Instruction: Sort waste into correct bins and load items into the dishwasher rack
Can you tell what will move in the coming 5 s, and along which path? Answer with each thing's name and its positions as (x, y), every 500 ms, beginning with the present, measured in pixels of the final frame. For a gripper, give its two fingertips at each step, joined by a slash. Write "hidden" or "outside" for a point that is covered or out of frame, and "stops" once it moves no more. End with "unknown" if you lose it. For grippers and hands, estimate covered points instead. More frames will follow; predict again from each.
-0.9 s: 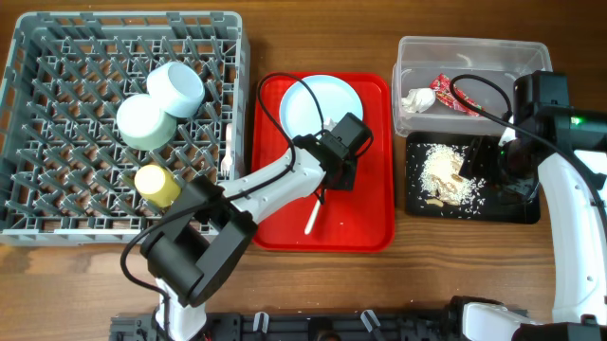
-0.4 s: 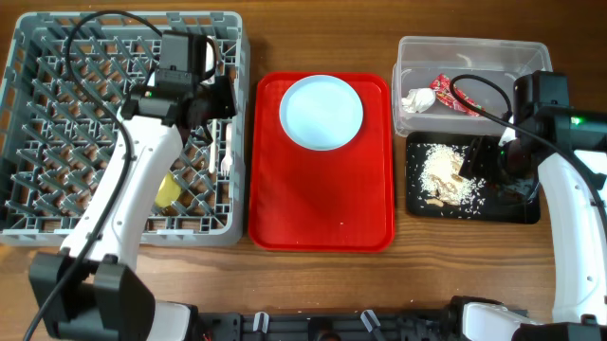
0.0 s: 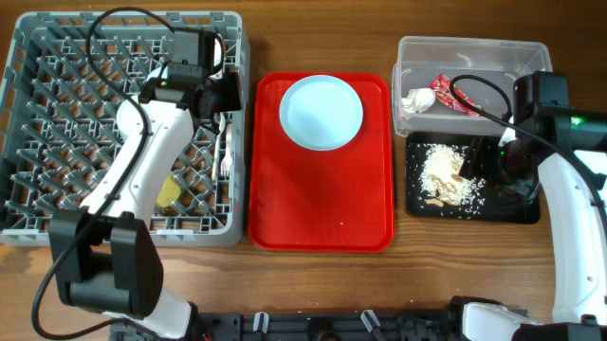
light blue plate: (321, 113) (321, 113) (314, 115) (283, 110) (252, 106) (228, 102) stops
robot's left gripper: (217, 92)/(238, 91) (332, 108)/(359, 123) (342, 146)/(346, 149) (323, 88)/(323, 88) (244, 70)/(244, 69) (156, 121)/(202, 103) (135, 194)/(189, 181) (135, 224)/(190, 213) (136, 224)/(190, 213) (136, 224)/(190, 213) (148, 190)/(199, 184)
robot's right gripper: (464, 173)/(499, 188) (464, 173)/(499, 187) (464, 173)/(498, 188) (464, 174)/(498, 188) (464, 173)/(498, 188) (406, 95)/(452, 93) (432, 153)/(486, 153) (448, 155)/(506, 157) (446, 164)/(501, 163) (420, 178)/(470, 170) (419, 178)/(469, 170)

